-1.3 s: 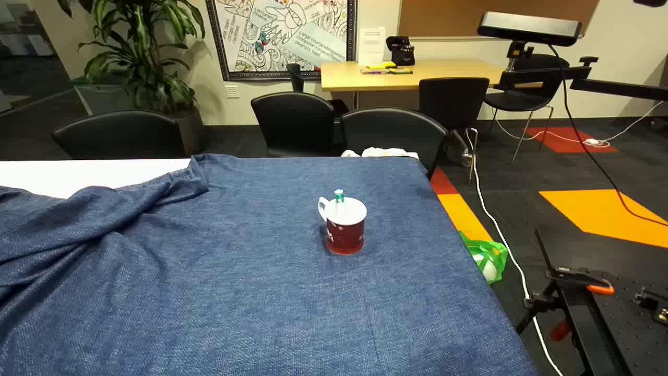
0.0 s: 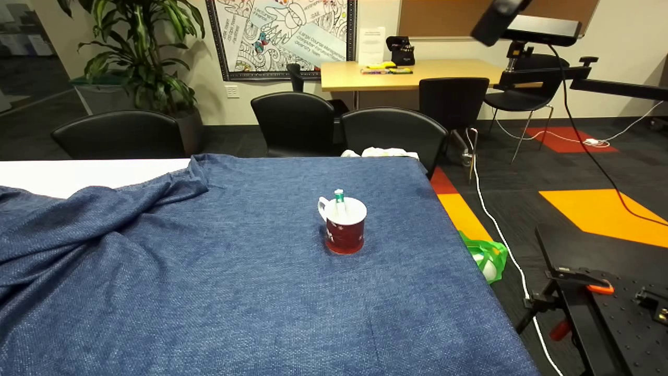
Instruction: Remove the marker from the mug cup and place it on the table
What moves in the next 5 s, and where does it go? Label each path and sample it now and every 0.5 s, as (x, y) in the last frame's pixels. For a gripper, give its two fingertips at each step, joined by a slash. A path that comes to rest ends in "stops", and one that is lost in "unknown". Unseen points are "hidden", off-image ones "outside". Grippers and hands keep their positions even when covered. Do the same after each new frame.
gripper: (481, 39)/(476, 39) (424, 90)/(389, 100) (406, 120)/(365, 128) (395, 152)/(354, 161) (392, 154)/(352, 162) (382, 177)/(343, 188) (359, 193)/(336, 201) (355, 198)/(332, 205) (354, 203)/(332, 210) stops

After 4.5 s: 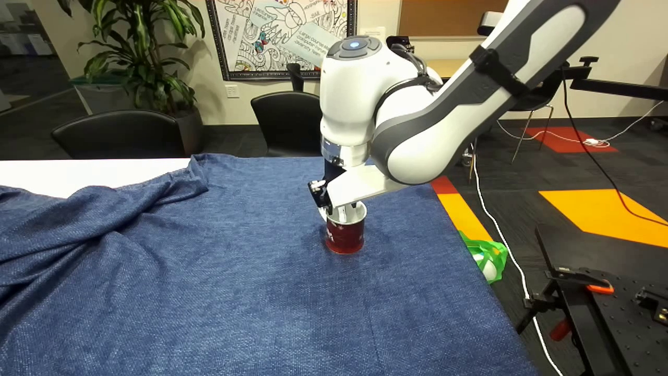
white marker with green cap: (342, 216) (340, 216) (340, 216) (340, 216) (342, 200) (339, 202) (334, 211) (339, 229) (338, 253) (335, 271) (332, 285)
gripper: (351, 204)/(330, 211) (349, 203)/(328, 210) (342, 210)/(334, 213) (341, 209)/(333, 212) (344, 190)/(336, 193) (338, 165)/(329, 168) (324, 186)/(315, 191) (332, 213)/(326, 220) (328, 240)/(323, 248) (335, 249)/(324, 270) (332, 223)/(312, 263)

